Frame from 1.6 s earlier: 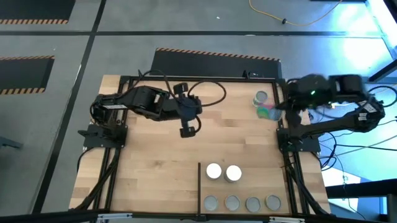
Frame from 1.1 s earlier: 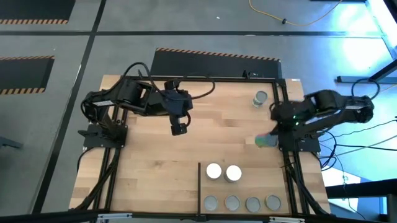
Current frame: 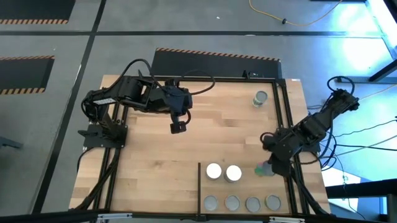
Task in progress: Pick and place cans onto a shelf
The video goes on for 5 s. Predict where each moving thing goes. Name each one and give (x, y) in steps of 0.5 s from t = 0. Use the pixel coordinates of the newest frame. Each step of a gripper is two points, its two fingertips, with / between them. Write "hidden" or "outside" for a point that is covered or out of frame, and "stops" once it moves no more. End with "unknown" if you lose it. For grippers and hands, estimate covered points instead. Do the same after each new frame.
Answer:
pink and green can: (265, 168) (265, 171) (266, 174) (263, 175) (258, 176) (254, 177) stops
robot's left gripper: (192, 107)/(192, 107) (192, 107)/(192, 107) (192, 110)/(192, 110) (192, 110)/(192, 110) (192, 110)/(192, 110) (192, 110)/(192, 110) (192, 112)/(192, 112) (192, 112)/(192, 112) (192, 110)/(192, 111) (192, 105)/(192, 106) (191, 93)/(191, 94)
robot's right gripper: (270, 162)/(270, 162) (266, 167)/(266, 166) (266, 167)/(266, 167) (270, 169)/(270, 169) (262, 172)/(262, 172) (257, 171)/(257, 171) (258, 171)/(258, 170) (257, 170)/(257, 169) (257, 172)/(257, 169) (260, 170)/(260, 167) (254, 131)/(256, 127)

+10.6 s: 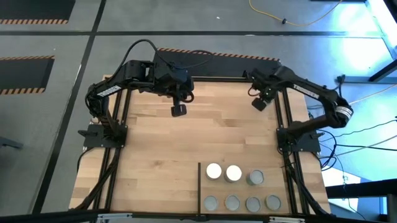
white and green can: hidden (263, 111) (270, 138) (277, 159) (280, 171) (278, 178) stops
robot's left gripper: (191, 93)/(192, 94) (192, 95)/(192, 95) (192, 95)/(192, 96) (192, 95)/(192, 96) (192, 95)/(192, 95) (193, 95)/(193, 96) (193, 113)/(193, 114) stops
robot's right gripper: (265, 99)/(265, 99) (264, 112)/(264, 112) (267, 137)/(267, 137) (282, 158)/(282, 157) (282, 174)/(282, 174) (279, 181)/(279, 181) (277, 183)/(277, 183) (278, 183)/(278, 182) (279, 186)/(280, 183) (280, 186)/(281, 183) (282, 178)/(282, 177)

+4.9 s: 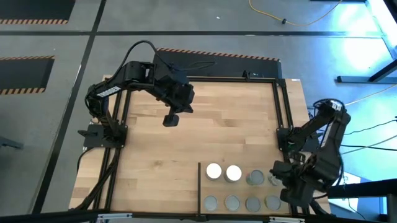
robot's left gripper: (193, 112)/(193, 112) (174, 117)/(174, 117) (142, 113)/(142, 113) (135, 115)/(135, 115) (144, 128)/(144, 128) (153, 134)/(153, 134) (156, 137)/(156, 137) (157, 142)/(157, 142) (155, 151)/(155, 151) (152, 155)/(152, 155) (159, 145)/(159, 145)
robot's right gripper: (285, 181)/(286, 178) (272, 156)/(272, 156) (278, 122)/(278, 122) (277, 115)/(277, 115) (272, 119)/(272, 119) (270, 122)/(270, 122) (268, 128)/(268, 128) (262, 139)/(262, 139) (260, 149)/(260, 149) (262, 155)/(262, 155) (262, 155)/(261, 154)

